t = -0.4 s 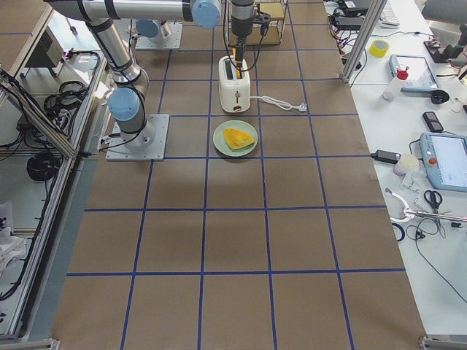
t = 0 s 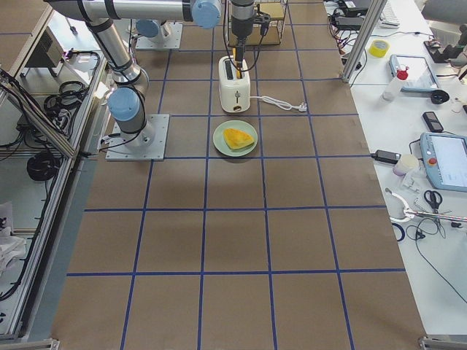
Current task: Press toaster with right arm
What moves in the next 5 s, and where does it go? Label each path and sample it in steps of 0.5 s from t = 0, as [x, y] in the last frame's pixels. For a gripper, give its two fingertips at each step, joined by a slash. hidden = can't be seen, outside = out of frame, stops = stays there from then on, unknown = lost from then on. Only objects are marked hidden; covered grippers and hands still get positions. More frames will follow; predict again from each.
robot gripper: [239, 69]/[239, 68] [240, 69]/[240, 68] [241, 69]/[241, 67] [242, 69]/[242, 67] [241, 70]/[241, 68] [241, 72]/[241, 70] [242, 73]/[242, 71] [243, 72]/[243, 71] [247, 71]/[247, 69] [244, 79]/[244, 78] [241, 89]/[240, 88]

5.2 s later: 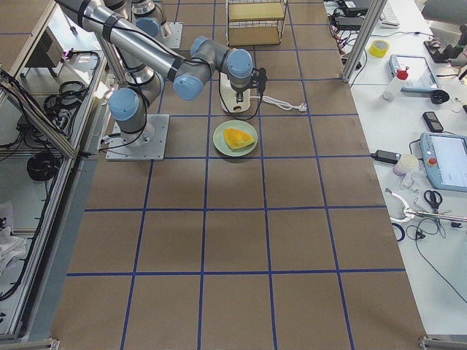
robot gripper: [239, 93]/[238, 93] [239, 95]/[238, 95] [239, 96]/[237, 96] [239, 98]/[237, 98] [239, 100]/[237, 100] [239, 102]/[237, 102] [239, 104]/[238, 104] [240, 104]/[239, 104] [241, 104]/[239, 103] [239, 99]/[239, 98] [238, 95]/[238, 93]

